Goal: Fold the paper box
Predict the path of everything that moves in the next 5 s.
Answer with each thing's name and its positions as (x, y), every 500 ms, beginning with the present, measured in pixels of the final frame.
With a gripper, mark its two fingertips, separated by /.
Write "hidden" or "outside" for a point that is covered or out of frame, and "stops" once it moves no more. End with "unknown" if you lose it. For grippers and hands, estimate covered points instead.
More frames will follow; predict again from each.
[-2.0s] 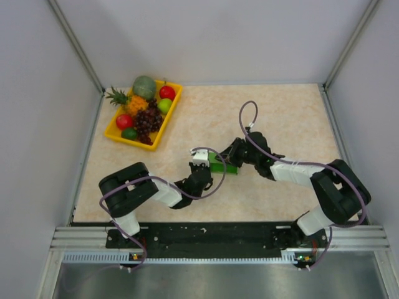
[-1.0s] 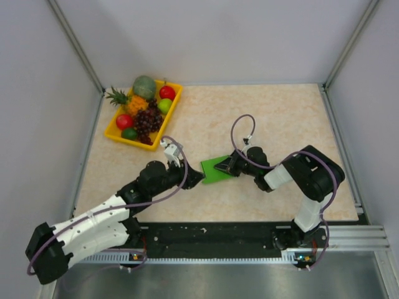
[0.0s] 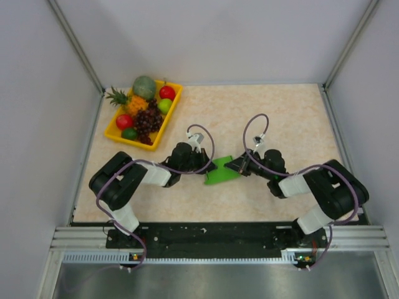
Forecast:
robot's left gripper: (216, 167)/(216, 167) (215, 167)/(216, 167) (209, 169)/(215, 171) (202, 171)/(207, 173) (212, 164)/(214, 165) (220, 170)/(221, 170) stops
robot's right gripper: (225, 164)/(225, 164) (226, 170)/(227, 170) (234, 167)/(242, 166) (236, 168)/(245, 166) (236, 170)/(244, 168) (240, 172)/(247, 169) (240, 161)/(248, 161) (233, 168)/(240, 168) (234, 170)/(240, 170) (233, 167)/(238, 166) (230, 170)/(235, 169)

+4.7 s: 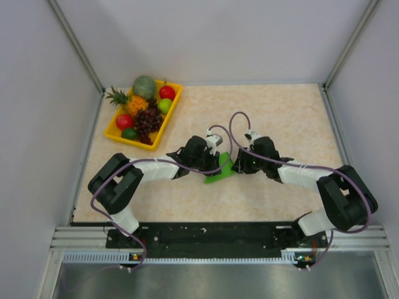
green paper box: (220, 168) (218, 168) (217, 168) (216, 167) (215, 167) (215, 167) (215, 167) (214, 166) (212, 164) (211, 165) (210, 166)
robot's left gripper: (218, 171)/(221, 172) (218, 171)/(221, 172) (215, 170)/(220, 173) (202, 174)/(209, 177) (200, 181)/(206, 181) (200, 180)/(205, 180) (203, 181)/(208, 181) (204, 181)/(206, 181) (202, 180)/(204, 179) (199, 180)/(205, 179) (197, 182)/(204, 181)
robot's right gripper: (232, 169)/(237, 168) (230, 169)/(235, 169) (230, 168)/(233, 168) (229, 169)/(232, 168) (228, 168)/(231, 168) (228, 168)/(231, 168) (227, 168)/(230, 168) (227, 167)/(229, 167) (226, 166)/(227, 166) (224, 165)/(224, 165) (223, 167)/(224, 167)

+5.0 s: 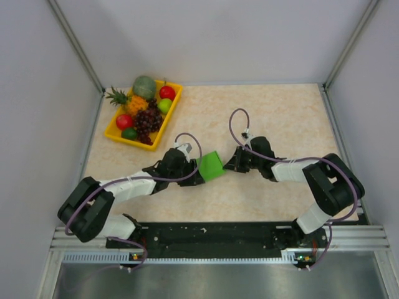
green paper box: (209, 166) (208, 169) (208, 169) (208, 168) (208, 167) (209, 167) (208, 165) (205, 163) (203, 162) (204, 163) (205, 164)
robot's left gripper: (197, 182)/(204, 181) (196, 179)/(203, 179) (196, 186)/(203, 185) (199, 185)/(203, 184) (200, 183)/(200, 183) (200, 182)/(200, 182) (200, 182)/(200, 182) (192, 181)/(203, 179) (181, 162)/(194, 160) (187, 156)/(201, 157) (185, 167)/(199, 168)
robot's right gripper: (223, 168)/(224, 168) (223, 168)/(223, 168) (223, 168)/(223, 168) (223, 169)/(223, 169) (223, 168)/(224, 168) (223, 170)/(225, 171) (222, 170)/(224, 171) (221, 169)/(221, 169) (220, 165)/(220, 165) (220, 163)/(220, 163) (218, 159)/(218, 159)

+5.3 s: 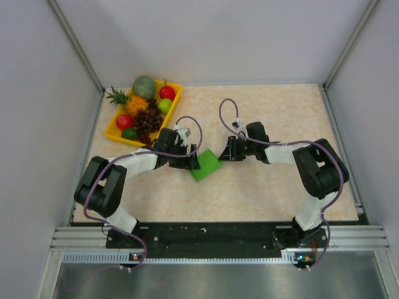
green paper box: (205, 165) (205, 165) (206, 167) (207, 171) stops
robot's left gripper: (186, 166)/(199, 167) (186, 166)/(198, 168) (187, 166)/(199, 167) (188, 171)/(196, 170) (190, 174)/(196, 173) (190, 174)/(196, 173) (190, 176)/(197, 176) (191, 178)/(198, 177) (188, 178)/(200, 178) (193, 168)/(205, 167) (204, 164)/(207, 164)
robot's right gripper: (218, 159)/(221, 159) (214, 154)/(219, 154) (213, 160)/(217, 160) (216, 161)/(217, 161) (217, 161)/(221, 162) (226, 168)/(234, 173) (216, 175)/(219, 178) (216, 174)/(217, 174) (215, 172)/(215, 172) stops

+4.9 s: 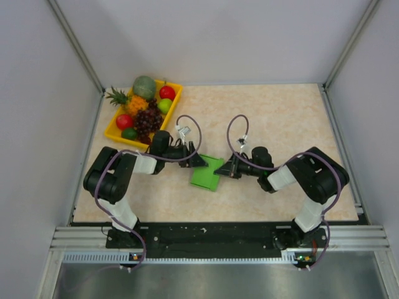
green paper box: (208, 173) (208, 173) (209, 175) (212, 172) (219, 165) (233, 152) (234, 155) (235, 154) (233, 155) (224, 159) (220, 177)
robot's left gripper: (203, 164)/(208, 164) (207, 166)/(208, 166) (208, 169)/(208, 168) (207, 164)/(209, 165) (182, 148)/(197, 162) (220, 162)/(224, 184) (229, 161)/(229, 172) (234, 158)/(234, 165) (230, 156)/(232, 161) (212, 162)/(216, 168) (213, 179)/(215, 184)
robot's right gripper: (214, 172)/(214, 172) (215, 174)/(217, 175) (214, 172)/(216, 173) (214, 169)/(215, 170) (226, 162)/(227, 164) (240, 151)/(241, 154) (243, 152)/(244, 156) (244, 152)/(245, 155) (244, 147)/(248, 157) (256, 159)/(263, 156) (238, 168)/(243, 165)

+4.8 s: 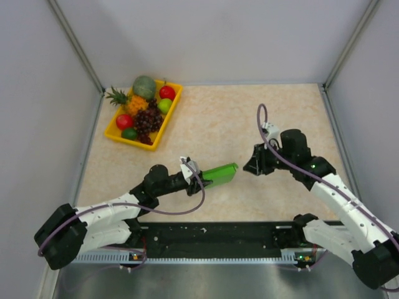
green paper box: (219, 176) (221, 180) (223, 183) stops
robot's left gripper: (210, 176)/(213, 181) (215, 182)/(216, 187) (215, 182)/(216, 187) (216, 181)/(217, 186) (218, 179)/(219, 184) (218, 179)/(220, 183) (217, 174)/(220, 183) (207, 173)/(213, 186) (199, 164)/(206, 171) (201, 175)/(209, 178) (203, 174)/(213, 178)
robot's right gripper: (244, 167)/(249, 165) (239, 171)/(243, 169) (241, 175)/(242, 174) (241, 174)/(241, 174) (242, 171)/(242, 171) (242, 171)/(242, 171) stops

